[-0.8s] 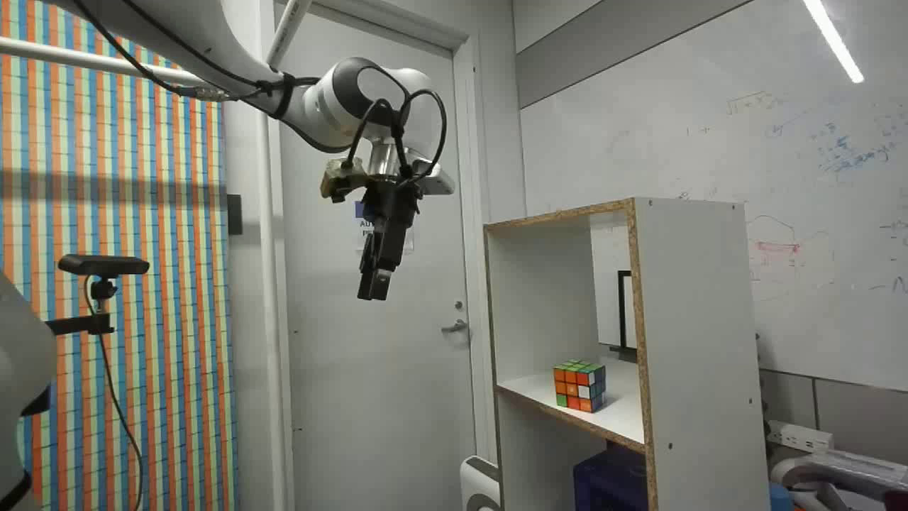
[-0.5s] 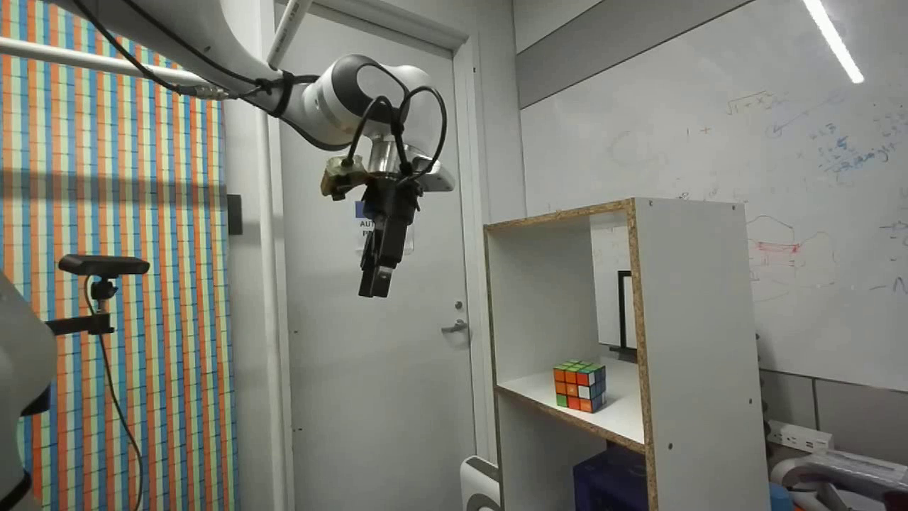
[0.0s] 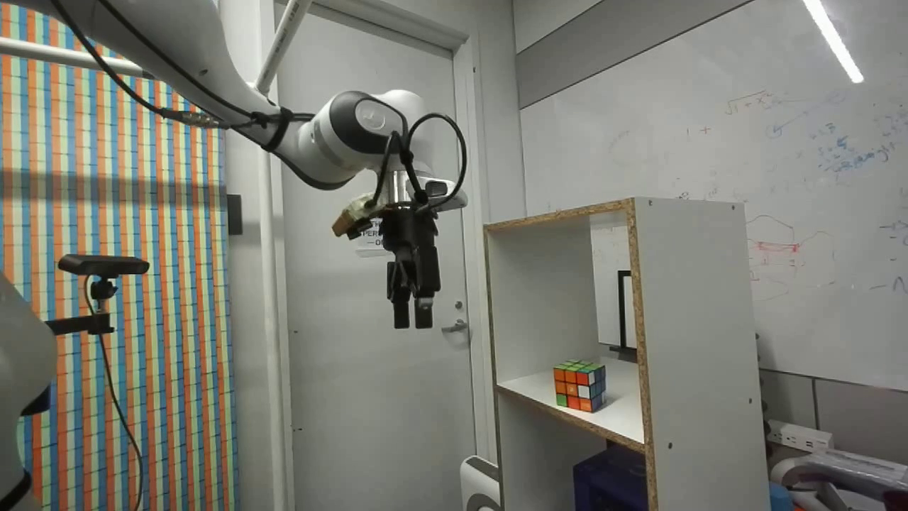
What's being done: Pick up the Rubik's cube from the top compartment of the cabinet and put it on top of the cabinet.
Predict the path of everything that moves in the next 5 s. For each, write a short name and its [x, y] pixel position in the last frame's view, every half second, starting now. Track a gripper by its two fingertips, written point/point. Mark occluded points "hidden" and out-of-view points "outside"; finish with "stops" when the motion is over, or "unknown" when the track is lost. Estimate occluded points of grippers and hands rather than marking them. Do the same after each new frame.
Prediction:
Rubik's cube: [579, 386] [579, 386] [579, 386] [579, 386] [581, 387] [588, 386] [557, 383] [499, 361] [457, 292] [460, 181] [533, 150]
gripper: [424, 325]/[403, 326] [497, 379]/[462, 378] [541, 385]/[500, 383] [579, 382]/[533, 380] [601, 380]/[555, 373] [600, 385]/[570, 375] [572, 382]/[545, 370] [499, 363]/[482, 350] [457, 292]/[448, 280] [458, 170]/[453, 164] [531, 147]/[525, 140]

